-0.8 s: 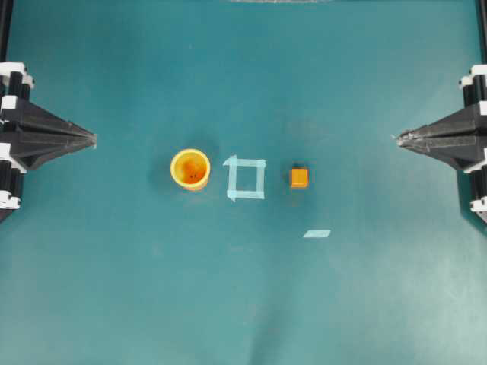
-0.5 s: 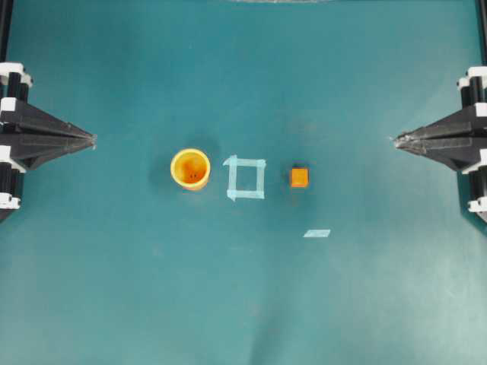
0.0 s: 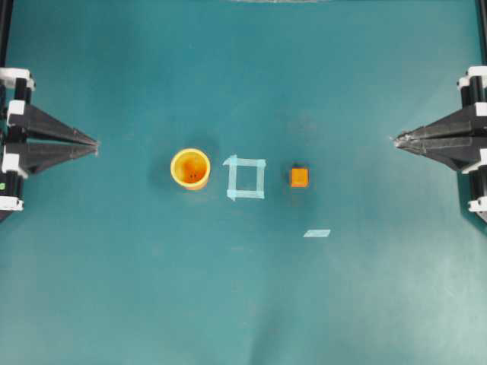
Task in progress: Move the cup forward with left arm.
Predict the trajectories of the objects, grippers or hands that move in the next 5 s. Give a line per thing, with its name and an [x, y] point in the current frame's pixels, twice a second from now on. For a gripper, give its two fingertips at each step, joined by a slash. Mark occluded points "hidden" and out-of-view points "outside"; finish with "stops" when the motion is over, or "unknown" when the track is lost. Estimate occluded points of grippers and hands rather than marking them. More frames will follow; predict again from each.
orange plastic cup: [190, 170] [190, 170] [190, 170] [190, 170] [190, 170] [193, 170] [195, 173] [194, 198] [191, 242] [184, 282] [176, 322]
robot's left gripper: [98, 137]/[97, 154] [121, 124]/[116, 179] [158, 126]/[157, 181] [168, 138]/[167, 188] [180, 148]/[179, 195] [200, 149]/[200, 196] [203, 153]/[202, 192] [206, 168]/[203, 208] [202, 221]/[192, 261] [200, 288]/[181, 328] [191, 333]/outside
robot's right gripper: [408, 149]/[406, 130] [408, 148]/[406, 128] [408, 146]/[407, 126] [408, 147]/[407, 127] [412, 144]/[411, 124] stops

